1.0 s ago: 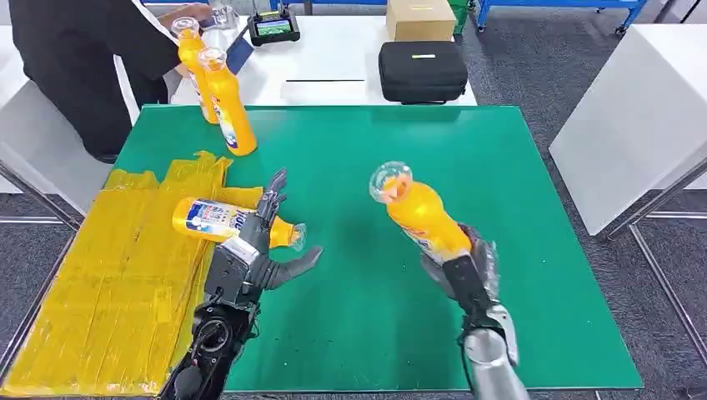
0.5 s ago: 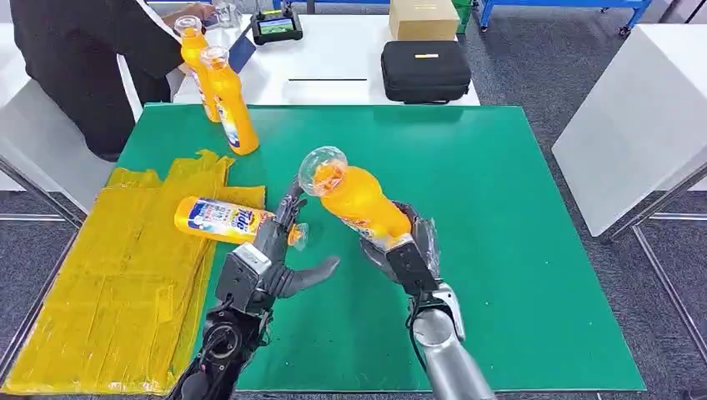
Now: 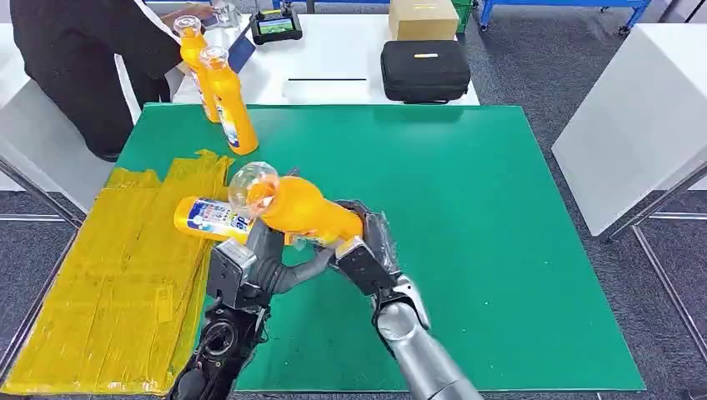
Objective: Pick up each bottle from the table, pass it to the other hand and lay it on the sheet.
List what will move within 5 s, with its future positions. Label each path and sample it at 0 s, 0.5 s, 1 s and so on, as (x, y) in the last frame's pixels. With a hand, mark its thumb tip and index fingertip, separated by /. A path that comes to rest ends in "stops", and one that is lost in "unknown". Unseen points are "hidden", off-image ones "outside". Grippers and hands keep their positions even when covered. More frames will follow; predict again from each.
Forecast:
orange detergent bottle: (302, 210) (260, 214) (247, 218) (247, 221) (254, 214) (241, 168) (223, 159) (205, 165) (195, 183) (200, 197) (203, 206)
left robot hand: (333, 250)/(297, 170) (299, 242)/(264, 167) (288, 243)/(267, 184) (287, 245)/(264, 202) (287, 232)/(240, 191) (254, 185)/(255, 144) (231, 178)/(248, 135) (212, 186)/(231, 142) (191, 205)/(215, 160) (196, 220)/(223, 173) (198, 228)/(226, 178)
right robot hand: (326, 252)/(337, 203) (282, 267)/(303, 222) (271, 273)/(294, 226) (272, 278)/(295, 228) (271, 292)/(291, 223) (336, 269)/(374, 198) (369, 265)/(418, 195) (387, 267)/(441, 199) (391, 270)/(445, 205) stops

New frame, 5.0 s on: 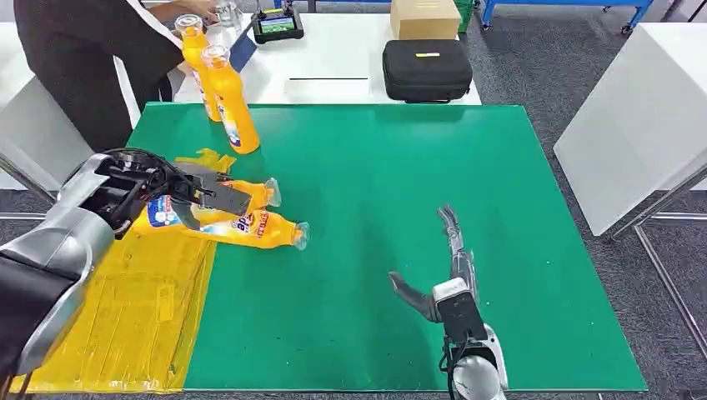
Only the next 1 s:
orange detergent bottle: (203, 206) (211, 176) (217, 154)
left robot hand: (198, 228)/(226, 178) (205, 190)/(235, 127) (230, 139)/(250, 63)
human hand: (204, 11)/(218, 18) (139, 33)/(152, 30) (141, 136)/(151, 151)

